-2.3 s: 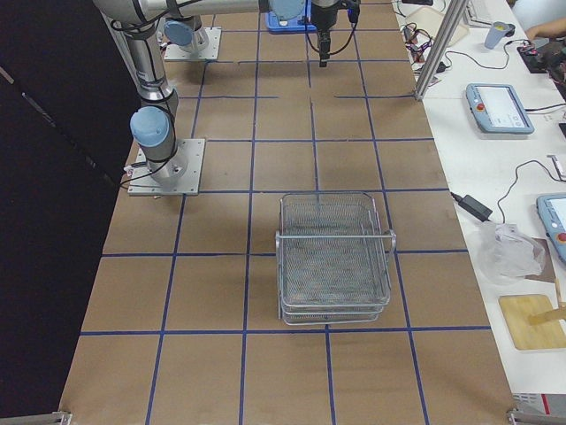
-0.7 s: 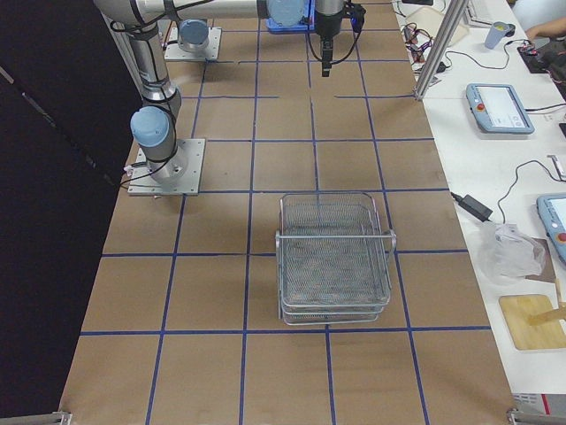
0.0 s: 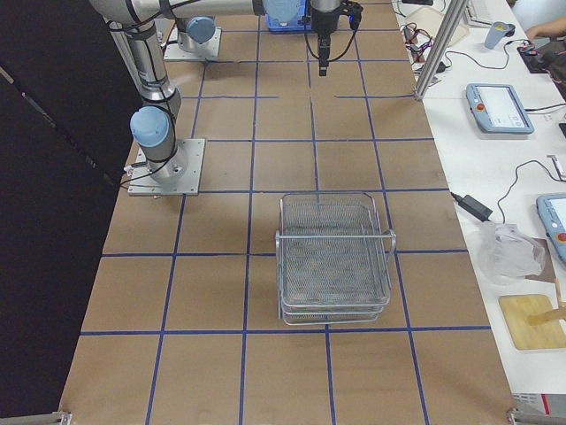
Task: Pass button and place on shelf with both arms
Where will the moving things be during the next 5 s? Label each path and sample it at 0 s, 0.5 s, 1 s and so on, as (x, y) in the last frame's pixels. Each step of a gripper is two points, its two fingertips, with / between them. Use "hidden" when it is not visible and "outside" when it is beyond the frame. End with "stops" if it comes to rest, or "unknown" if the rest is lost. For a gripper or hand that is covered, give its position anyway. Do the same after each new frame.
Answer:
robot's left gripper: (309, 11)/(310, 21) (303, 17)/(303, 26) (304, 19)/(303, 23) (320, 6)/(317, 10) (337, 8)/(330, 10) (341, 22)/(332, 24) (337, 30)/(326, 31) (334, 33)/(322, 34) (330, 31)/(319, 32) stops
robot's right gripper: (323, 59)/(323, 76) (321, 58)/(321, 75) (320, 59)/(319, 76) (322, 56)/(322, 74) (319, 48)/(329, 66) (314, 50)/(333, 66) (310, 37)/(330, 53) (309, 32)/(334, 42) (312, 29)/(339, 31) (313, 20)/(341, 20) (309, 19)/(336, 20)

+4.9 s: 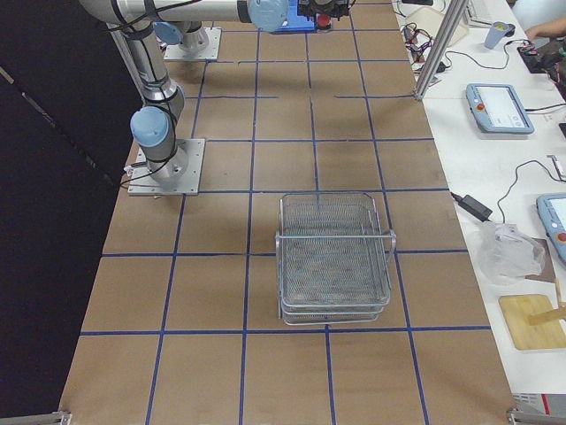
red push button: (323, 22) (321, 21) (320, 19) (319, 18) (320, 20) (322, 22) (337, 70) (342, 127) (333, 185) (328, 209) (326, 214)
robot's left gripper: (329, 29)/(317, 30) (328, 27)/(316, 28) (327, 27)/(315, 28) (323, 24)/(311, 25) (328, 16)/(307, 19) (331, 6)/(307, 11) outside outside outside outside outside
robot's right gripper: (310, 18)/(338, 19) (307, 19)/(334, 20) (309, 18)/(332, 19) (314, 18)/(326, 18) (316, 19)/(326, 19) (317, 24)/(328, 24) (332, 67)/(343, 69) (342, 137)/(354, 140) (330, 188)/(342, 193) (323, 211)/(334, 216) (318, 209)/(336, 218)

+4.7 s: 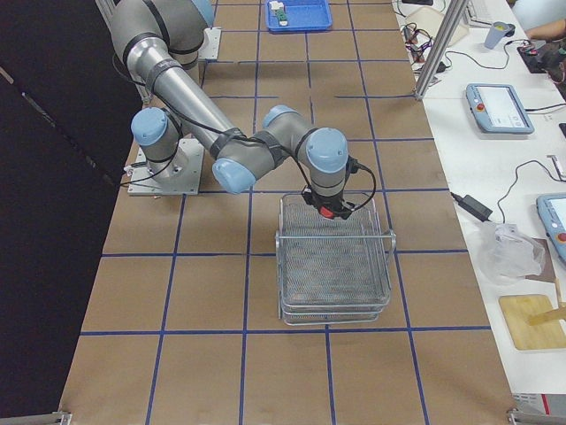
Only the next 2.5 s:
robot's right gripper: (322, 212)/(334, 217) (315, 204)/(340, 217) (318, 169)/(343, 186) (323, 117)/(341, 136) (317, 76)/(328, 93) (316, 57)/(321, 73)

